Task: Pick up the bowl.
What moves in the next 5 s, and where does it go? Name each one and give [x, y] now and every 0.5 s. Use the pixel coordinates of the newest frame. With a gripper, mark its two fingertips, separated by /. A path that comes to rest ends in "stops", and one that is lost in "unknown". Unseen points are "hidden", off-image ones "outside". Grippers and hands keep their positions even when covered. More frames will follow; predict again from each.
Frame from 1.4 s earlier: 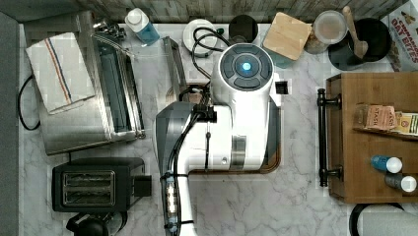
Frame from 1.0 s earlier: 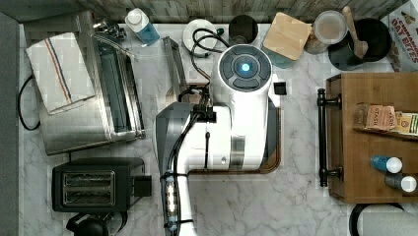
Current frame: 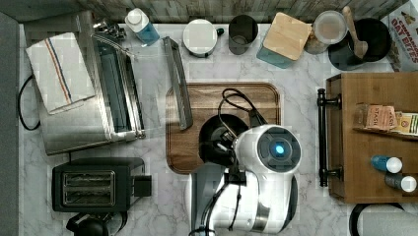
black bowl: [225, 140] [225, 140] [225, 140] [225, 140] [225, 140] [225, 140] [225, 140] [225, 144] [228, 148] [235, 143] [225, 119]
gripper: [238, 156]/[232, 149] [261, 162]/[243, 140] [260, 167]/[239, 144] [257, 172]/[239, 150] [254, 181]/[236, 159] [250, 185]/[235, 162] [247, 183]/[234, 163] [242, 173]/[239, 168] [242, 173]/[239, 168] [253, 175]/[250, 170] [251, 150]/[248, 146]

